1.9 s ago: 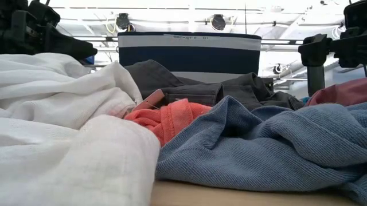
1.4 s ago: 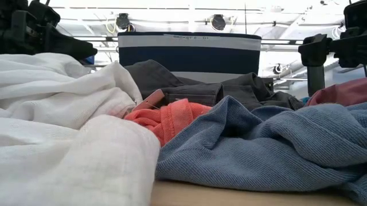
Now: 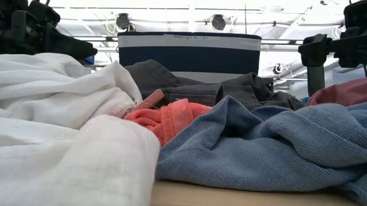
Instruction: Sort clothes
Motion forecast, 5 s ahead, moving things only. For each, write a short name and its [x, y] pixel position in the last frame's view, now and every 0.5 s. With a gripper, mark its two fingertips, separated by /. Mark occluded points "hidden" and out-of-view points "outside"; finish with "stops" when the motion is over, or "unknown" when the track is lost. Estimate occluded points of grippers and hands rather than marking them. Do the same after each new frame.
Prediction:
robot's left gripper: [98, 46]/[93, 42] [98, 46]/[93, 42] [98, 46]/[93, 42] [98, 46]/[93, 41] [98, 34]/[94, 27] outside outside outside [140, 3]/outside [147, 6]/outside outside
robot's right gripper: [328, 47]/[299, 50] [328, 47]/[299, 50] [320, 50]/[295, 46] [320, 15]/[297, 18] outside outside outside/[289, 1] outside [279, 43]/[261, 61] [292, 86]/[282, 92] [287, 112]/[285, 113]

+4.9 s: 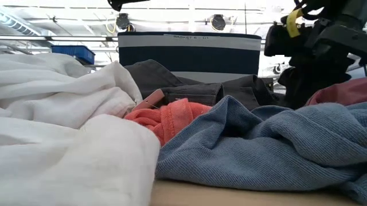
dark grey trousers: [206, 95] [207, 71] [208, 57] [227, 62] [234, 62] [232, 61] [227, 60] [222, 60] [221, 60] [224, 56] [208, 46]
robot's right gripper: [289, 116]/[283, 118] outside outside outside outside outside outside outside outside outside outside

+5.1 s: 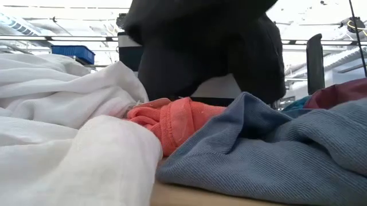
dark grey trousers: [205, 43] [181, 38] [188, 46] [186, 45] [189, 44] [191, 43] [190, 43] [218, 50] [238, 56] [239, 58] [240, 60]
robot's right gripper: outside outside/[316, 6] outside/[274, 2] outside outside outside/[233, 4] outside/[224, 9] outside outside outside [283, 3]/[283, 4]

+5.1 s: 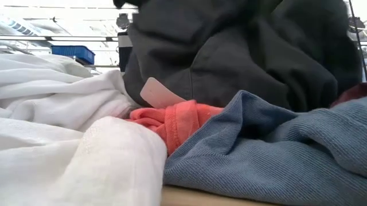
dark grey trousers: [240, 61] [227, 74] [215, 76] [201, 84] [199, 84] [197, 84] [199, 71] [201, 54] [210, 39] [223, 17] [207, 13]
robot's left gripper: [163, 10]/[163, 9] [159, 55]/[159, 54] [158, 45]/[162, 38] [141, 8]/outside [128, 15]/[135, 8] [134, 6]/outside [136, 2]/outside [138, 5]/outside [145, 21]/[151, 18] [167, 46]/[171, 41] [175, 49]/[176, 43]
robot's right gripper: [272, 30]/[272, 31] [256, 85]/[253, 87] [235, 117]/[221, 116] [238, 149]/[225, 146] [231, 148]/[220, 146] [222, 139]/[221, 139] [208, 46]/[208, 46] outside outside outside outside

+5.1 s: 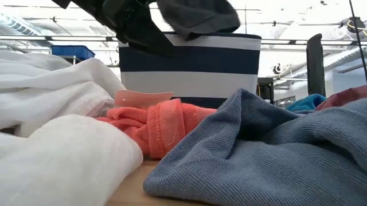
dark grey trousers: [200, 15] [187, 35] hidden hidden hidden hidden hidden hidden hidden hidden hidden
robot's left gripper: [175, 50]/[175, 43] [173, 47]/[173, 39] [173, 47]/[173, 38] [173, 46]/[173, 39] [173, 46]/[172, 38] [173, 46]/[172, 38] [177, 39]/[177, 31] [174, 25]/[173, 14] [142, 23]/[134, 1] [126, 20]/outside [116, 65]/[113, 47]
robot's right gripper: outside [188, 16]/[188, 16] [198, 43]/[199, 43] [199, 76]/[200, 76] [200, 86]/[200, 86] [206, 76]/[208, 79] [207, 35]/[210, 41] outside outside outside/[258, 10] [262, 21]/[247, 36]

